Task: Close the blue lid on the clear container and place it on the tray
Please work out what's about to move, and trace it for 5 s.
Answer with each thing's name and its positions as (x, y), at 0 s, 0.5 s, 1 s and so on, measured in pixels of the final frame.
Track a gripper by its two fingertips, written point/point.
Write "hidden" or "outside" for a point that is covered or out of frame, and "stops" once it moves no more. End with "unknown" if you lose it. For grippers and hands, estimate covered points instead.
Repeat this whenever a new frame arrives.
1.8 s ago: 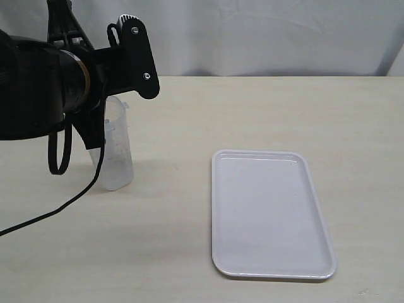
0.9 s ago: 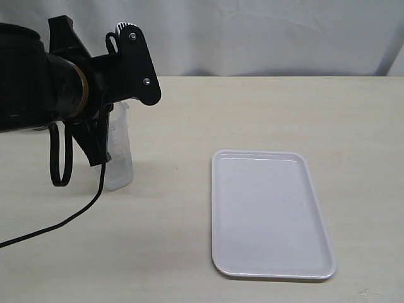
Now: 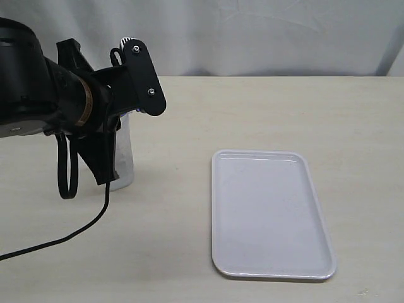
robot's left gripper: (112, 119)/(113, 125) (116, 131)/(117, 136) (109, 114)/(121, 145) (91, 56)/(95, 59) (120, 109)/(121, 110) (121, 106)/(123, 108) (62, 44)/(82, 55) (38, 88)/(55, 97) (41, 134)/(58, 143) (46, 140)/(79, 157) (56, 143)/(87, 166)

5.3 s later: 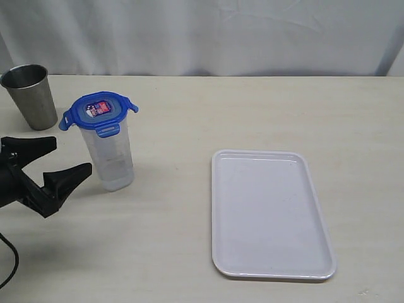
blue lid: (99, 110) (99, 110) (100, 107) (101, 105) (101, 105) (101, 105) (101, 104) (96, 84) (116, 82) (125, 88) (129, 95)
clear plastic container: (109, 145) (109, 145) (109, 142) (109, 141) (109, 141) (109, 140) (108, 138) (106, 122) (124, 119) (132, 123) (135, 127)
robot's left gripper: (54, 142)/(89, 168) (67, 141)/(99, 178) (93, 132)/(113, 168) (113, 122)/(134, 157) (115, 122)/(135, 158) (115, 122)/(135, 158) (117, 126)/(133, 154) (115, 115)/(131, 136) (141, 108)/(153, 139) (147, 110)/(159, 141) (149, 114)/(158, 150)

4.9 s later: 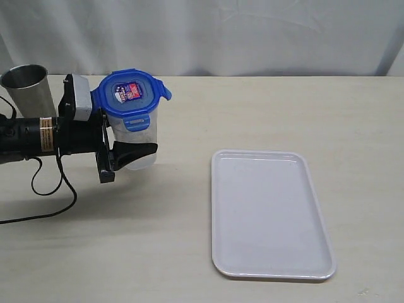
blue lid: (129, 94) (130, 98) (130, 98) (129, 99) (127, 102) (125, 109) (124, 111) (126, 110) (131, 105) stops
clear plastic container: (134, 126) (135, 128) (135, 128) (135, 128) (131, 132) (127, 136) (125, 138) (130, 136) (138, 131) stops
robot's left gripper: (149, 113)/(158, 148) (150, 115)/(158, 151) (150, 115)/(158, 151) (150, 115)/(158, 151) (148, 118)/(157, 154) (140, 125)/(149, 160) (139, 126)/(149, 160) (147, 124)/(155, 160) (154, 119)/(161, 156) stops
robot's right gripper: outside outside (152, 65)/(178, 60) (144, 92)/(170, 87) (139, 104)/(162, 101) (132, 114)/(153, 113) (128, 116)/(147, 115) (131, 120)/(152, 107) (139, 83)/(159, 59) (127, 119)/(131, 90) (139, 145)/(137, 114)

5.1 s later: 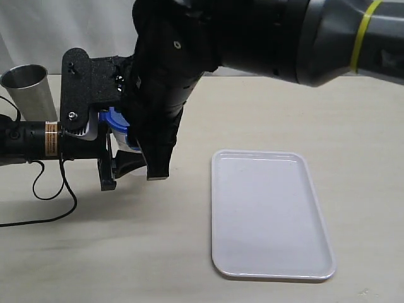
blue lid: (131, 109) (131, 110) hidden hidden (124, 109) (127, 114) (132, 123) (137, 131) (139, 137) (140, 145) (141, 155)
clear plastic container: (136, 134) (131, 137) (129, 144) (127, 142) (126, 141) (127, 140) (130, 139) (134, 139) (135, 142) (135, 147) (134, 154)
robot's left gripper: (153, 122)/(161, 158) (149, 130)/(158, 163) (141, 132)/(153, 162) (138, 130)/(151, 157) (135, 129)/(150, 154) (137, 124)/(148, 157) (150, 110)/(158, 151) (154, 113)/(158, 157) (154, 114)/(156, 158) (155, 118)/(155, 162) (154, 133)/(150, 175)
robot's right gripper: (142, 146)/(140, 115) (141, 147)/(137, 121) (138, 152)/(135, 133) (134, 146)/(131, 129) (132, 139)/(130, 123) (133, 146)/(132, 116) (132, 140)/(134, 104) (137, 113)/(141, 75) (140, 136)/(142, 103) (142, 140)/(140, 108) (144, 159)/(142, 131)

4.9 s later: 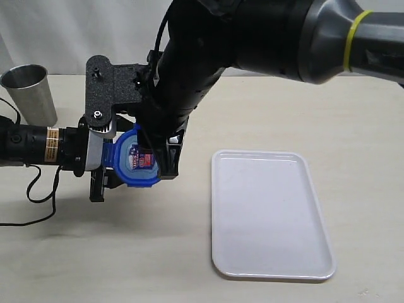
blue lid: (141, 157) (140, 148) (139, 136) (138, 150) (137, 163) (137, 172) (147, 153) (154, 127) (153, 122) (148, 118) (142, 110)
clear plastic container: (134, 155) (134, 150) (134, 141) (133, 148) (132, 157) (130, 163) (133, 153) (134, 137) (133, 134) (134, 132) (137, 128)
robot's left gripper: (154, 129)/(151, 172) (153, 126)/(152, 170) (155, 116)/(158, 160) (155, 117)/(154, 161) (157, 130)/(152, 173) (155, 138)/(149, 181) (153, 128)/(153, 172) (148, 116)/(156, 156) (147, 116)/(156, 155) (145, 119)/(154, 157) (150, 107)/(160, 146)
robot's right gripper: (145, 155)/(143, 127) (141, 194)/(140, 177) (141, 172)/(139, 154) (142, 148)/(144, 114) (141, 158)/(140, 131) (141, 171)/(140, 148) (152, 148)/(154, 125) (178, 133)/(181, 111) (173, 132)/(179, 112) (174, 138)/(182, 119) (194, 119)/(207, 105)

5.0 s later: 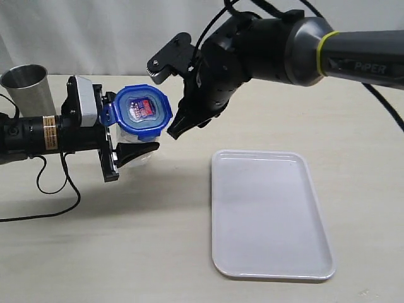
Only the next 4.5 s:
blue lid: (142, 110) (142, 110) (152, 108) (154, 111) (155, 115) (159, 120) (163, 123) stops
clear plastic container: (137, 128) (136, 129) (135, 130) (132, 136) (131, 142) (137, 146) (140, 150) stops
robot's left gripper: (150, 107)/(160, 146) (148, 109)/(159, 146) (148, 109)/(159, 146) (146, 120)/(157, 154) (149, 118)/(161, 148) (149, 128)/(160, 158) (156, 134)/(166, 166) stops
robot's right gripper: (194, 119)/(207, 105) (165, 66)/(179, 58) (173, 104)/(175, 103) (175, 116)/(177, 115) (174, 100)/(176, 98) (175, 97)/(178, 95) (140, 110)/(162, 99) (136, 114)/(159, 102) (139, 117)/(153, 109) (138, 120)/(150, 110)

